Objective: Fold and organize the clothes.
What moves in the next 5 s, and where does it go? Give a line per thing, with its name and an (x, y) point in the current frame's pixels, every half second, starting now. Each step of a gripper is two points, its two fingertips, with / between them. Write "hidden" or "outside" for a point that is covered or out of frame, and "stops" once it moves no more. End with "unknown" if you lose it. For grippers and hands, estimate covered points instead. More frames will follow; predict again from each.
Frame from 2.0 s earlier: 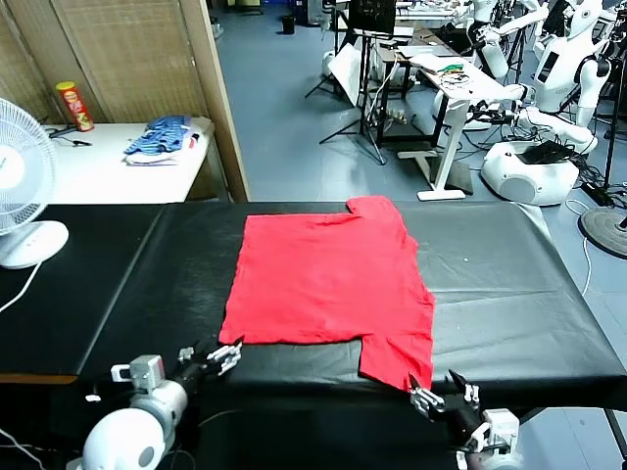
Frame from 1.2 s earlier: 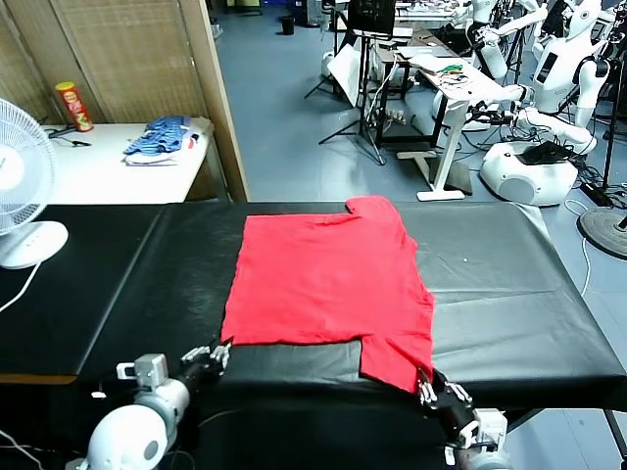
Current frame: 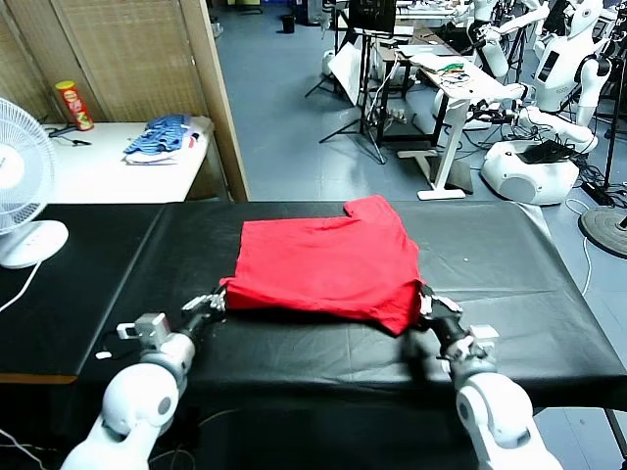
red T-shirt: (333, 264) (331, 259) (331, 257) (331, 257) (330, 258) (324, 270) (321, 290) (320, 294) (320, 299) stops
robot's left gripper: (227, 282)/(230, 281) (223, 278)/(226, 278) (220, 276)/(245, 276) (224, 300)/(255, 298) (237, 302)/(243, 301) (225, 317)/(228, 318) (218, 340)/(221, 341) (194, 333)/(230, 343) (199, 250)/(234, 251) (218, 249)/(248, 247) (222, 257)/(249, 254)
robot's right gripper: (408, 268)/(405, 269) (404, 253)/(401, 253) (427, 286)/(397, 290) (423, 301)/(398, 305) (413, 301)/(410, 302) (425, 318)/(422, 319) (430, 358)/(419, 359) (452, 315)/(411, 322) (428, 232)/(395, 236) (405, 223)/(377, 227) (387, 232)/(371, 234)

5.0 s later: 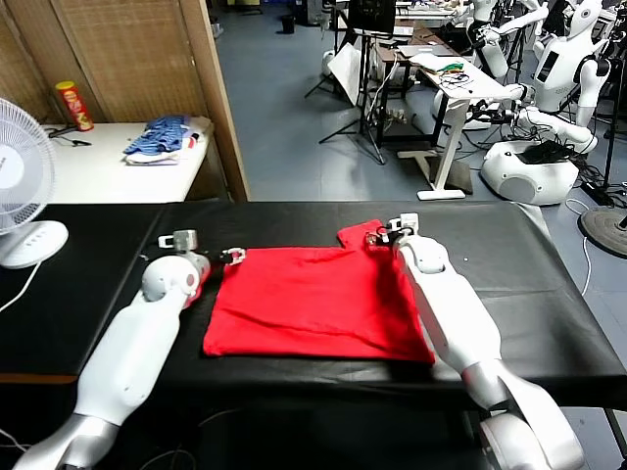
red T-shirt: (319, 301) (316, 299) (313, 298) (314, 305) (316, 313) (317, 320) (317, 320) (316, 318) (313, 314) stops
robot's left gripper: (222, 257)/(249, 254) (239, 253)/(241, 253) (222, 245)/(225, 246) (205, 258)/(208, 259) (210, 285)/(213, 286) (208, 305)/(223, 310) (197, 288)/(232, 291) (212, 301)/(234, 298) (224, 300)/(227, 300) (218, 280)/(226, 280) (199, 288)/(232, 286)
robot's right gripper: (387, 232)/(371, 234) (381, 229)/(379, 230) (392, 229)/(390, 229) (407, 268)/(404, 268) (409, 295)/(406, 295) (419, 295)/(396, 301) (428, 273)/(395, 277) (411, 275)/(387, 277) (406, 273)/(404, 273) (409, 275)/(393, 276) (428, 279)/(393, 282)

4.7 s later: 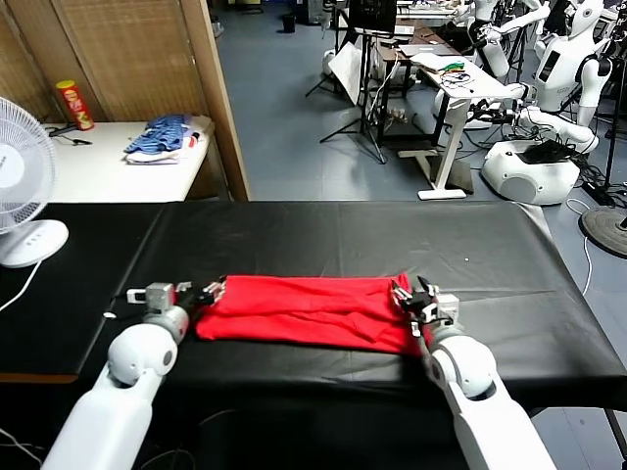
red T-shirt: (312, 311) (312, 311) (308, 311) (257, 302) (245, 298) (265, 300) (276, 300) stops
robot's left gripper: (205, 277)/(229, 278) (201, 299)/(234, 296) (222, 307)/(230, 306) (162, 277)/(166, 278) (206, 277)/(210, 278) (281, 288)/(284, 287) (299, 281)/(307, 280) (268, 261)/(300, 259) (237, 276)/(269, 273) (221, 288)/(248, 276) (236, 296)/(244, 290)
robot's right gripper: (422, 276)/(392, 279) (427, 277)/(391, 280) (427, 272)/(391, 275) (431, 273)/(394, 275) (435, 281)/(398, 283) (429, 285)/(392, 287) (411, 285)/(375, 289) (365, 276)/(331, 284) (337, 280)/(306, 295) (353, 258)/(319, 267) (367, 247)/(331, 255)

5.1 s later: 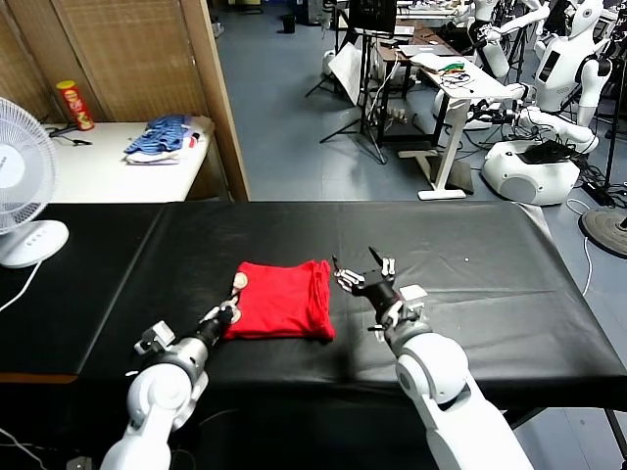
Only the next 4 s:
red T-shirt: (279, 301) (250, 292) (221, 284) (192, 275) (239, 294) (239, 294) (242, 293) (250, 291) (258, 290)
robot's left gripper: (238, 296)/(242, 293) (215, 284)/(218, 284) (130, 256)/(134, 257) (197, 259)/(201, 260) (273, 277)/(296, 284) (249, 271)/(285, 280) (231, 279)/(268, 286) (223, 284)/(260, 290) (212, 299)/(251, 305)
robot's right gripper: (368, 247)/(332, 255) (396, 259)/(358, 266) (423, 280)/(383, 285) (433, 285)/(393, 290) (389, 301)/(353, 308) (312, 297)/(280, 300) (301, 277)/(297, 278) (341, 265)/(317, 280) (409, 310)/(368, 320)

